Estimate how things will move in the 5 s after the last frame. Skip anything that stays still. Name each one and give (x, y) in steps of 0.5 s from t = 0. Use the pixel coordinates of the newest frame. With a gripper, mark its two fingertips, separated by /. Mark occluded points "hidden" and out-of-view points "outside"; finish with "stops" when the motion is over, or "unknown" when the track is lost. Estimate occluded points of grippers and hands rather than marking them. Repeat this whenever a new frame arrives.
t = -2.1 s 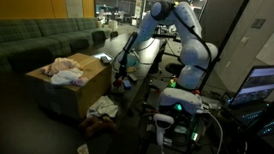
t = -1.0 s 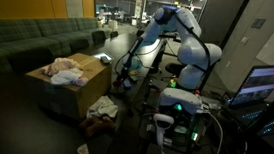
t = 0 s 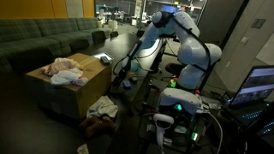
red and green plush toy: (117, 88) (117, 88) (117, 87) (118, 86) (122, 79) (125, 72) (116, 67) (107, 62) (100, 60) (97, 60) (94, 61)
gripper: (120, 83)/(115, 84) (118, 83)/(115, 84) (117, 83)/(116, 83) (120, 81)/(119, 82) (125, 76)/(124, 76) (125, 66)/(124, 67) (118, 56)/(117, 56) (107, 52)/(105, 52) (96, 54)/(95, 54) (94, 57)/(92, 57) (94, 56)/(90, 57)

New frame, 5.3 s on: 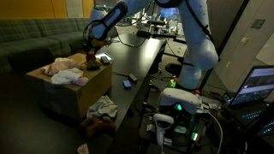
white and pink plush toy: (69, 77) (69, 77) (69, 77) (69, 77) (69, 77) (69, 77) (69, 77) (68, 78) (66, 78) (68, 77) (77, 74)
gripper: (95, 53)/(88, 55) (95, 46)/(84, 48) (91, 48)/(81, 50) (90, 57)/(80, 61) (89, 66)/(79, 70) (85, 70)/(75, 74) (83, 75)/(72, 79) (82, 78)/(72, 84) (81, 81)/(74, 85) (79, 83)/(78, 83) (87, 78)/(87, 78)

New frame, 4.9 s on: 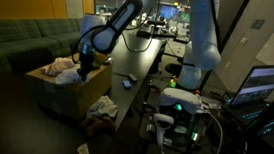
white and pink plush toy: (72, 76) (90, 70) (107, 73) (115, 80) (116, 86) (117, 88) (116, 89) stops
gripper: (84, 80)/(84, 80) (102, 71)/(101, 72) (118, 72)/(118, 72) (123, 81)/(123, 81) (123, 88)/(122, 88) (123, 90)/(123, 90) (122, 89)/(121, 90) (123, 87)/(118, 91) (122, 84)/(116, 89) (121, 82)/(115, 87) (121, 87)/(114, 93)

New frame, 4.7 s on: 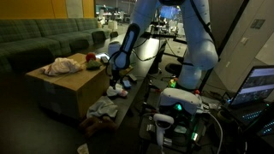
light grey cloth: (103, 108) (103, 108) (103, 108) (103, 108) (103, 108) (103, 108) (103, 108) (103, 107) (104, 105) (106, 102) (109, 94)
gripper: (121, 83)/(115, 89) (119, 92)/(112, 97) (115, 99)/(106, 104) (113, 103)/(105, 108) (112, 105)/(104, 110) (113, 106)/(105, 111) (113, 106)/(105, 111) (112, 107)/(109, 109) (113, 106)/(112, 107) (112, 99)/(111, 99) (114, 91)/(113, 91)

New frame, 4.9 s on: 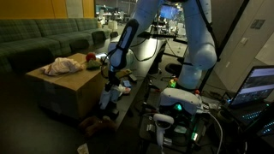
light grey cloth: (110, 95) (109, 84) (103, 71) (95, 64) (86, 67) (78, 70) (73, 73) (70, 75) (69, 75) stops
gripper: (113, 92)/(113, 93) (112, 80)/(112, 80) (107, 66)/(107, 66) (98, 56)/(97, 56) (89, 61)/(88, 62) (78, 65)/(78, 65) (74, 67)/(74, 67) (76, 72)/(75, 72) (76, 72)/(75, 72) (78, 71)/(75, 72) (80, 65)/(70, 69)

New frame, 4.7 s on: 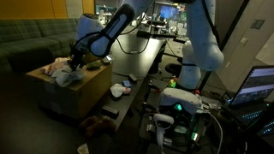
peach cloth: (62, 67) (62, 67) (62, 67) (62, 67) (62, 67) (62, 67) (62, 67) (62, 66) (62, 63) (63, 52) (67, 38)
gripper: (79, 70)/(74, 72) (79, 61)/(68, 65) (76, 50)/(63, 53) (73, 51)/(60, 54) (72, 55)/(59, 58) (72, 60)/(60, 64) (71, 63)/(62, 66) (67, 62)/(65, 63) (65, 56)/(63, 57) (61, 38)/(59, 38) (65, 18)/(63, 18)

